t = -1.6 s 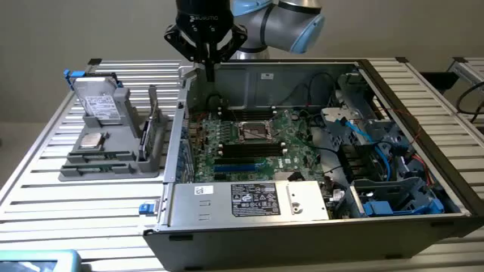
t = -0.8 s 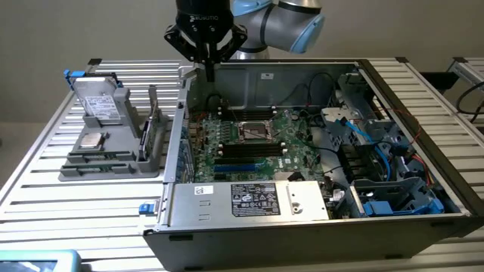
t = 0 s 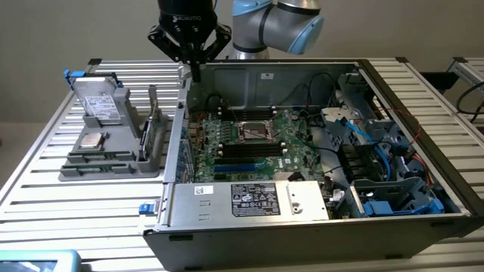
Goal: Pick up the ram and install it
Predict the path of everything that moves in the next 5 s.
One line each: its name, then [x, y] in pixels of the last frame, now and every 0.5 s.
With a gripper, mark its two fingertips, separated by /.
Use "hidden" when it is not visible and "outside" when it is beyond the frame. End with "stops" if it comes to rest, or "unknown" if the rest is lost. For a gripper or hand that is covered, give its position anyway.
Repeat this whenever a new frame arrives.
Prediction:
gripper: [196, 80]/[196, 80] [186, 80]/[186, 80] [178, 81]/[178, 81] [170, 83]/[169, 83] [161, 84]/[161, 84] [153, 85]/[153, 85] [143, 86]/[142, 86] [132, 89]/[132, 89] [123, 92]/[122, 92] [112, 95]/[112, 95] [107, 98]/[106, 98]

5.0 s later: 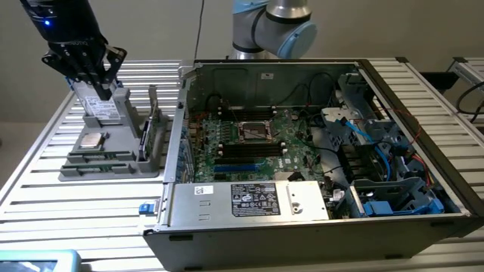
gripper: [107, 98]/[106, 98] [103, 101]/[103, 101] [101, 103]/[101, 103] [98, 105]/[98, 105] [97, 107]/[97, 107] [96, 108]/[96, 108] [96, 110]/[96, 110] [97, 113]/[96, 113] stops

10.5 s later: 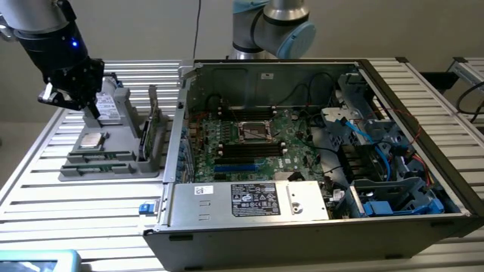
gripper: [94, 117]/[93, 117] [93, 117]/[93, 117] [93, 117]/[93, 117] [93, 118]/[93, 118] [93, 118]/[93, 118] [93, 118]/[93, 118] [93, 115]/[90, 123] [90, 118]/[86, 125] [91, 121]/[86, 131] [91, 128]/[86, 139] [91, 134]/[87, 145]

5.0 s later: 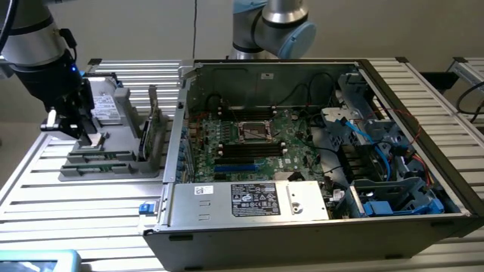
gripper: [91, 134]/[87, 145] [93, 138]/[88, 150] [96, 142]/[91, 153] [98, 145]/[93, 156] [99, 148]/[95, 159] [101, 150]/[97, 161] [102, 153]/[98, 164] [104, 156]/[100, 167] [104, 158]/[100, 169] stops

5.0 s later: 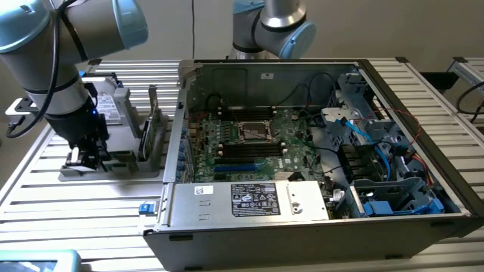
green RAM stick: [96, 169] [96, 169] [95, 168] [95, 165] [90, 158] [85, 151] [81, 143] [80, 134] [82, 125] [88, 115] [91, 110]
gripper: [105, 161]/[101, 172] [106, 162]/[102, 172] [105, 166]/[104, 169] [101, 161]/[101, 163] [97, 155]/[96, 156] [93, 148]/[92, 149] [88, 141]/[88, 142] [89, 132]/[88, 134] [93, 124]/[93, 125] [100, 114]/[99, 115] [107, 104]/[106, 105]

